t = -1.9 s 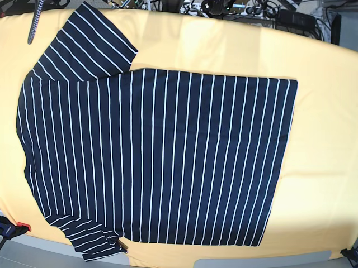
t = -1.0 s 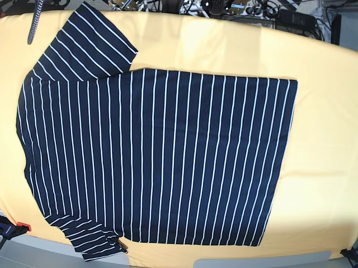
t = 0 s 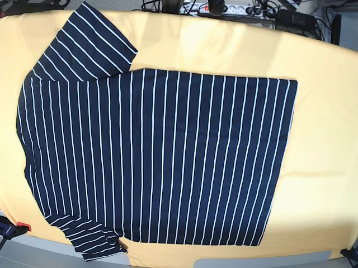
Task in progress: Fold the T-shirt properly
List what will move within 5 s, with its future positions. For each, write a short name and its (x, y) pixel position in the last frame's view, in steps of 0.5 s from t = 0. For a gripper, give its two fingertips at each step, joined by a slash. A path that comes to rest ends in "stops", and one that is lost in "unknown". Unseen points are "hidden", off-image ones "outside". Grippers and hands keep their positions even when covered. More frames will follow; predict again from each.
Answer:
robot's left gripper: outside outside outside (276, 23)/(275, 23) (287, 73)/(287, 72) (293, 94)/(287, 78) (277, 105)/(275, 87) (277, 99)/(277, 98) (277, 99)/(276, 98) (277, 99)/(276, 98) (283, 98)/(283, 97)
robot's right gripper: outside outside outside (41, 22)/(40, 23) (54, 60)/(53, 61) (66, 66)/(66, 66) (66, 65)/(66, 66) (60, 51)/(43, 63) (53, 67)/(37, 76) (49, 72)/(41, 77) (41, 70)/(40, 71)

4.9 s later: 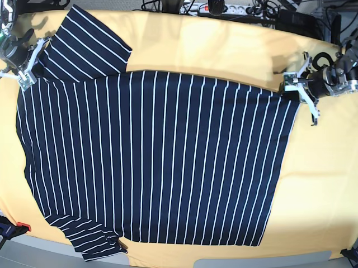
navy striped T-shirt: (146, 150) (150, 138) (144, 119) (144, 117) (143, 121) (141, 130) (139, 137) (138, 139) stops
robot's left gripper: (282, 99)/(282, 98) (291, 78)/(291, 77) (289, 63)/(290, 62) (288, 47)/(288, 46) (285, 80)/(285, 79) (274, 113)/(273, 112) (274, 125)/(273, 124) (273, 131)/(272, 126) (277, 152)/(270, 129) (276, 148)/(269, 125) (279, 149)/(273, 125)
robot's right gripper: (41, 72)/(40, 73) (43, 51)/(42, 52) (26, 28)/(25, 29) (26, 26)/(25, 27) (24, 52)/(23, 53) (32, 84)/(30, 85) (32, 106)/(31, 107) (34, 104)/(32, 106) (42, 103)/(27, 115) (80, 59)/(69, 75) (84, 42)/(72, 57)

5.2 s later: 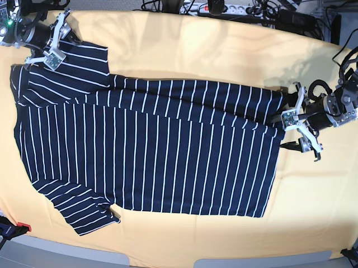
robot's left gripper: (279, 149)/(273, 125) (282, 149)/(276, 125) (284, 149)/(278, 126) (284, 149)/(278, 126) (285, 149)/(279, 126) (285, 149)/(279, 126) (286, 149)/(279, 126) (286, 149)/(279, 125) (281, 124)/(279, 101) (285, 125)/(284, 101) (285, 125)/(284, 102)
robot's right gripper: (81, 43)/(68, 57) (72, 50)/(71, 52) (66, 94)/(65, 96) (77, 122)/(75, 123) (69, 142)/(68, 143) (65, 142)/(64, 143) (69, 142)/(66, 146) (56, 174)/(40, 185) (66, 123)/(54, 141) (38, 68)/(26, 85) (30, 61)/(17, 76)

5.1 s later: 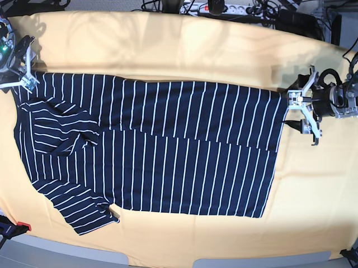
navy striped T-shirt: (141, 147) (141, 146) (141, 146) (141, 146) (141, 146) (140, 147) (140, 147) (141, 139) (143, 126) (146, 117) (147, 115)
robot's left gripper: (283, 125)/(282, 101) (284, 126)/(283, 103) (285, 126)/(284, 103) (284, 119)/(284, 103) (282, 109)/(283, 85) (282, 112)/(282, 88) (277, 113)/(277, 111) (285, 108)/(285, 106) (291, 88)/(291, 86) (299, 69)/(300, 67) (298, 58)/(298, 57)
robot's right gripper: (30, 63)/(17, 78) (14, 71)/(3, 82) (23, 69)/(12, 80) (16, 75)/(15, 77) (16, 75)/(14, 76) (16, 76)/(14, 77) (15, 75)/(13, 77) (9, 70)/(8, 72) (7, 47)/(5, 48) outside outside

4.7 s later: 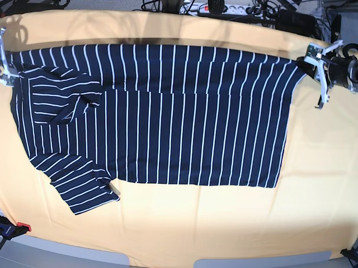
robot's left gripper: (297, 66)/(297, 64) (298, 61)/(300, 55) (300, 91)/(305, 71) (301, 101)/(305, 80) (309, 173)/(297, 159) (298, 180)/(285, 178) (268, 182)/(255, 180) (256, 177)/(255, 177) stops
robot's right gripper: outside outside outside outside outside outside outside (7, 152)/outside (30, 174)/(14, 175) (37, 159)/(23, 156) (48, 157)/(34, 156)

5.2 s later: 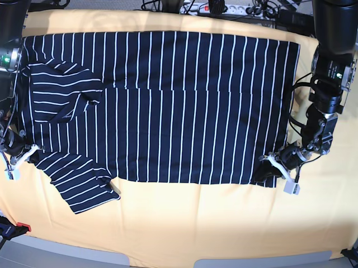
navy striped T-shirt: (147, 111) (148, 114) (149, 120) (149, 127) (149, 125) (148, 120) (147, 115) (145, 108) (145, 103) (144, 101) (142, 100)
robot's left gripper: (256, 176)/(256, 176) (260, 180)/(260, 180) (265, 202)/(264, 202) (257, 200)/(256, 199) (265, 200)/(264, 200) (260, 176)/(259, 176) (274, 179)/(274, 178) (273, 165)/(272, 165) (283, 141)/(283, 141) (278, 118)/(277, 118) (285, 121)/(278, 113)
robot's right gripper: (43, 158)/(41, 158) (37, 167)/(36, 167) (33, 176)/(32, 176) (38, 176)/(37, 176) (35, 171)/(33, 171) (32, 155)/(31, 155) (24, 153)/(23, 153) (23, 145)/(22, 145) (24, 144)/(22, 144) (24, 142)/(22, 143) (37, 175)/(24, 177)

